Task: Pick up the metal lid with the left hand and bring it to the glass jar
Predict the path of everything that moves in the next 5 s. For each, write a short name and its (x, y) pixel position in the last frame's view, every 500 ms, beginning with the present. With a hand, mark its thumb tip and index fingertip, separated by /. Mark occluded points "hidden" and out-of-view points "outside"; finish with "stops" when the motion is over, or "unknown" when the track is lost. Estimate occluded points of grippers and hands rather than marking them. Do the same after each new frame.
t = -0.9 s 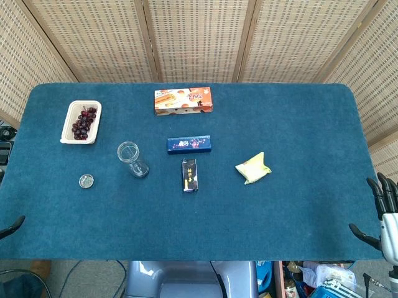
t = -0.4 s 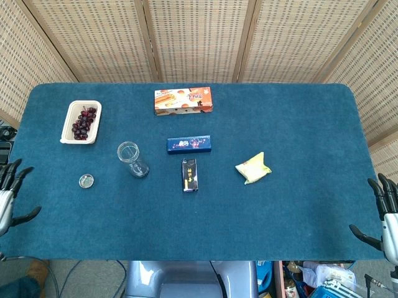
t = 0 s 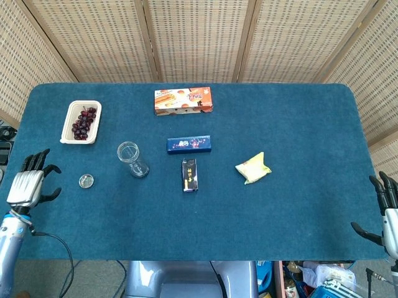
small round metal lid: (86, 181) (86, 181) (86, 181) (86, 181) (86, 181) (86, 180) (90, 169) (106, 152) (123, 145) (126, 148) (128, 151)
left robot hand: (60, 189)/(60, 172) (73, 182)/(74, 172) (76, 182)/(76, 176) (83, 181)/(83, 177) (84, 181)/(84, 178) (84, 179)/(84, 176) (87, 169)/(87, 166) (103, 151)/(103, 148) (120, 143)/(121, 140) (124, 146)/(124, 144) (123, 148)/(125, 125)

